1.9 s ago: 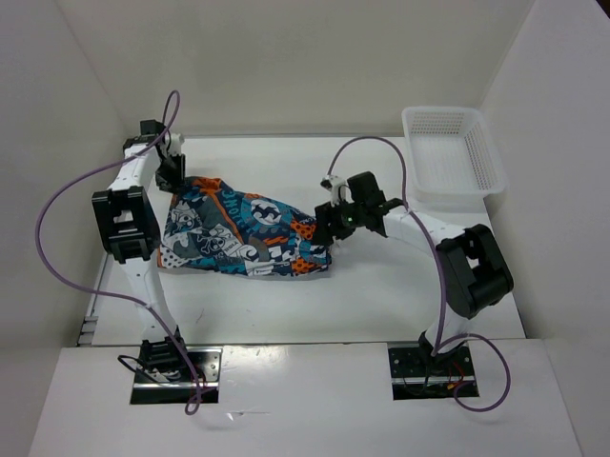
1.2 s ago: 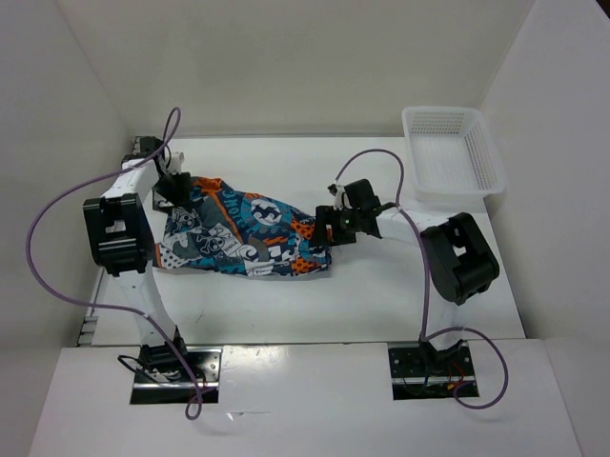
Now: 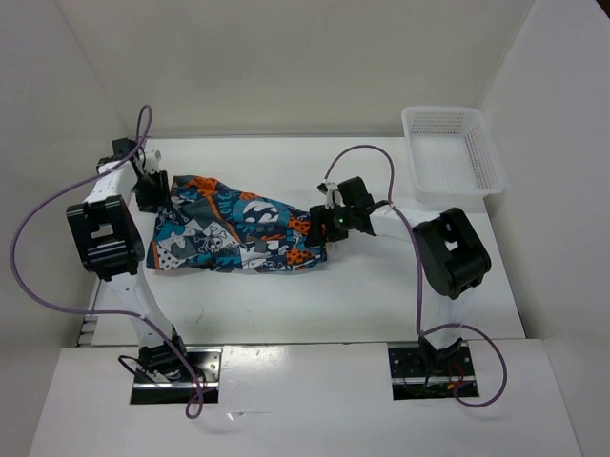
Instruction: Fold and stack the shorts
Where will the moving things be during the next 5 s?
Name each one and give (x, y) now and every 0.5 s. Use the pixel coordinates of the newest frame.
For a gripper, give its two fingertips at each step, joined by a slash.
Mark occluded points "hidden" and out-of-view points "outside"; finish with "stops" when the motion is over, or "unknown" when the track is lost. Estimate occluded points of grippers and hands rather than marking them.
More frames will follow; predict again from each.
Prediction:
colourful patterned shorts: (230, 230) (230, 230) (231, 230) (230, 230) (229, 228) (231, 220) (237, 224) (237, 224) (237, 224) (240, 222) (273, 217)
robot's left gripper: (161, 212)/(174, 209) (150, 186)/(169, 183) (172, 198)/(187, 195) (185, 192)/(185, 192) (181, 180)/(181, 180) (172, 161)/(172, 161) (168, 174)/(191, 169) (162, 228)/(186, 219) (164, 232)/(188, 224) (177, 232)/(180, 231) (217, 232)/(219, 231)
robot's right gripper: (306, 244)/(320, 240) (313, 249)/(330, 244) (313, 254)/(331, 250) (311, 260)/(322, 258) (316, 261)/(316, 261) (325, 254)/(325, 254) (328, 252)/(335, 248) (317, 235)/(334, 231) (319, 236)/(337, 236) (324, 234)/(324, 234) (356, 217)/(356, 217)

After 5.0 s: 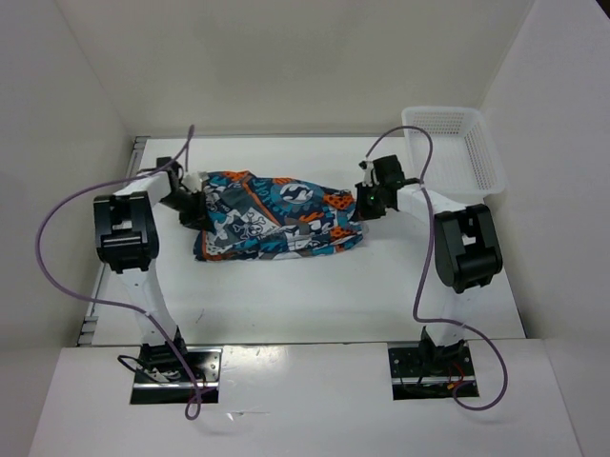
colourful patterned shorts: (272, 217) (308, 211) (300, 206) (293, 206) (292, 205) (290, 202) (285, 199) stops
robot's left gripper: (213, 232)/(214, 231) (249, 232)/(253, 232) (269, 220)/(269, 220) (270, 217)/(270, 217) (270, 216)/(271, 217) (243, 202)/(263, 206) (192, 181)/(219, 183) (250, 178)/(273, 184) (260, 191)/(264, 192) (260, 174)/(265, 175) (244, 177)/(267, 182)
robot's right gripper: (353, 219)/(353, 219) (370, 190)/(370, 190) (319, 182)/(319, 182) (273, 188)/(273, 188) (255, 192)/(265, 187) (240, 193)/(260, 180) (261, 183)/(271, 174) (285, 223)/(300, 206) (291, 229)/(292, 227) (289, 234)/(289, 234) (271, 230)/(284, 210)

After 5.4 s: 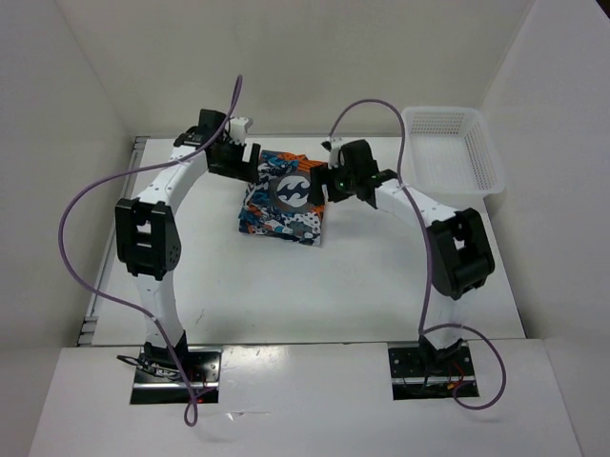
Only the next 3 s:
colourful patterned shorts: (285, 198) (285, 199) (287, 209) (303, 221) stops
robot's left gripper: (233, 175)/(258, 181) (235, 218)/(257, 221) (243, 234)/(259, 236) (251, 247)/(268, 249) (207, 204)/(233, 208) (104, 198)/(139, 191) (107, 201)/(143, 194)
robot's right gripper: (307, 200)/(327, 193) (309, 236)/(320, 237) (324, 246)/(324, 246) (338, 263)/(353, 262) (365, 184)/(391, 172) (416, 160)/(454, 146) (423, 175)/(462, 163)

